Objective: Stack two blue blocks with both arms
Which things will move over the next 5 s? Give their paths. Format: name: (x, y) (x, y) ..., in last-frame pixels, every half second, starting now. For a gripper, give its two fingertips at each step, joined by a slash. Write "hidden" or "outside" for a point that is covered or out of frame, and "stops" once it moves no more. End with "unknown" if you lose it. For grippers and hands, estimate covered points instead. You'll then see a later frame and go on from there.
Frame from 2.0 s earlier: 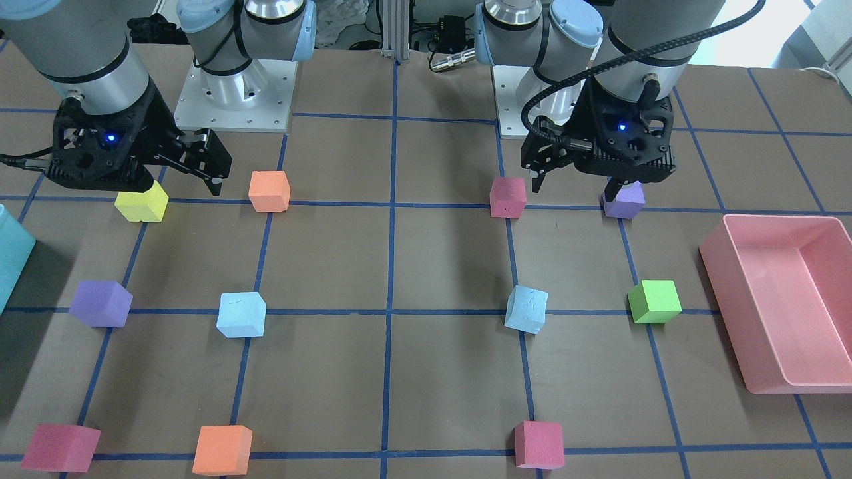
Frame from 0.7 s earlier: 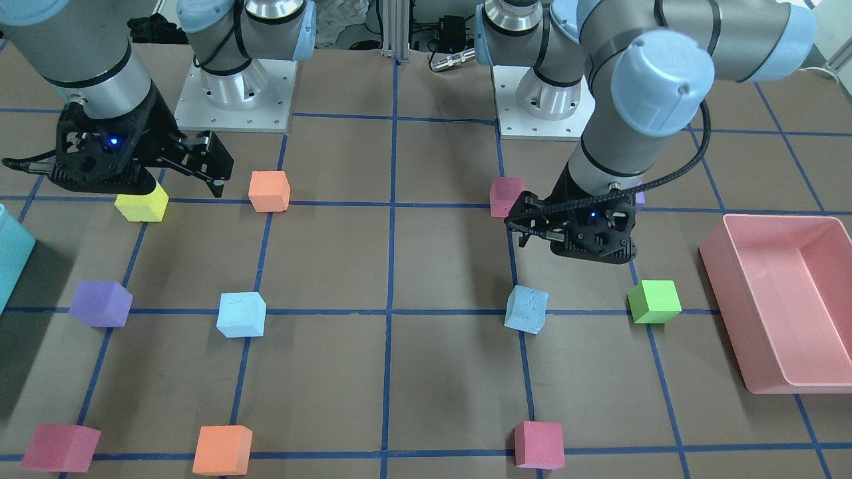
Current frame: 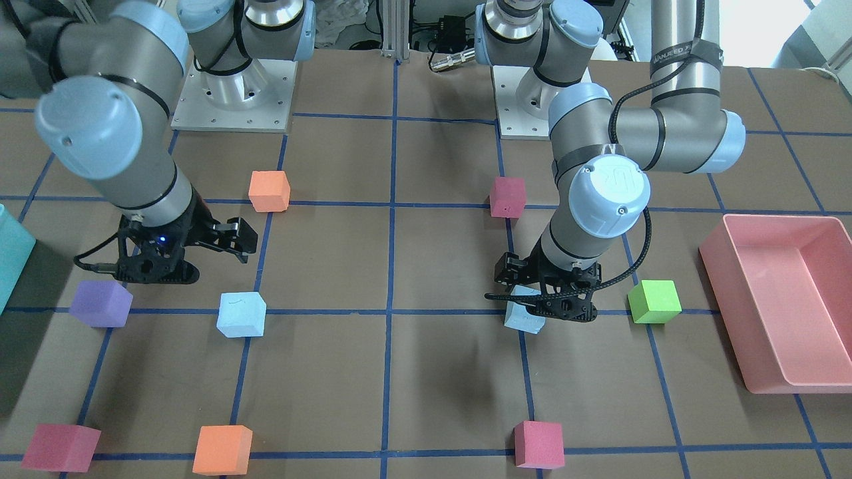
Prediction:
light blue block: (241, 314) (241, 314) (241, 314) (241, 314) (259, 324) (284, 335) (322, 346) (360, 356) (381, 362) stops
light blue block: (526, 309) (526, 309) (526, 309) (526, 309) (526, 309) (526, 310) (528, 314) (529, 318) (533, 325) (539, 334) (534, 340)
robot's left gripper: (560, 294)/(509, 287) (555, 307)/(507, 298) (553, 309)/(506, 300) (550, 312)/(503, 303) (547, 313)/(503, 305) (538, 313)/(509, 308) (539, 315)/(511, 310) (544, 320)/(515, 315) (549, 330)/(519, 326) (559, 336)/(527, 332) (554, 342)/(522, 338)
robot's right gripper: (244, 256)/(186, 255) (257, 283)/(203, 283) (261, 298)/(208, 298) (265, 308)/(215, 309) (257, 313)/(226, 316) (308, 332)/(275, 334) (374, 353)/(342, 355) (394, 353)/(363, 355) (394, 354)/(364, 356) (403, 355)/(356, 357) (397, 359)/(342, 360)

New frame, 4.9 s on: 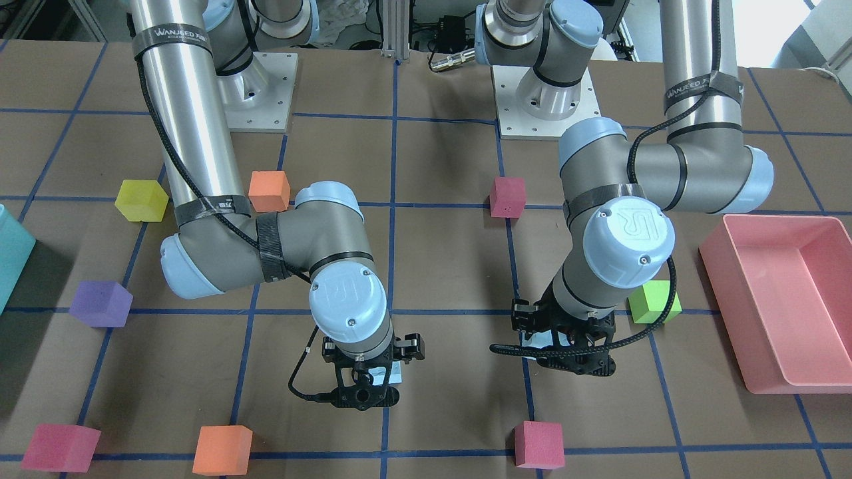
light blue block: (543, 338) (499, 346) (438, 351) (410, 352) (394, 352) (380, 351) stops
robot's left gripper: (559, 341)/(526, 337) (518, 344)/(485, 343) (459, 348)/(426, 350) (415, 354)/(382, 357) (402, 351)/(370, 355) (401, 350)/(369, 354) (398, 349)/(366, 353) (399, 350)/(367, 354) (402, 350)/(366, 356) (411, 345)/(356, 354) (480, 327)/(422, 332)
robot's right gripper: (401, 359)/(348, 360) (346, 335)/(286, 335) (274, 258)/(209, 258) (250, 201)/(186, 199) (238, 192)/(172, 188) (229, 189)/(164, 185) (228, 177)/(162, 172) stops

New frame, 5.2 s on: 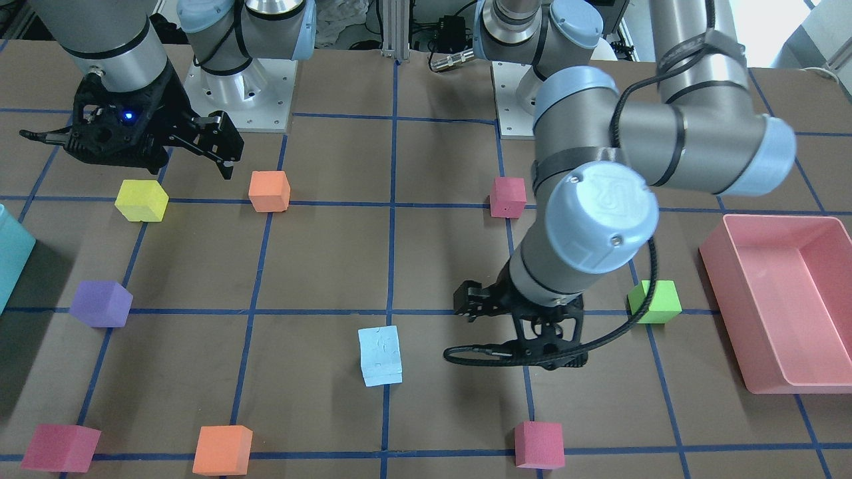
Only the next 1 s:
robot's left gripper: (528, 318)/(467, 317) (609, 257)/(540, 249) (611, 205)/(542, 198)

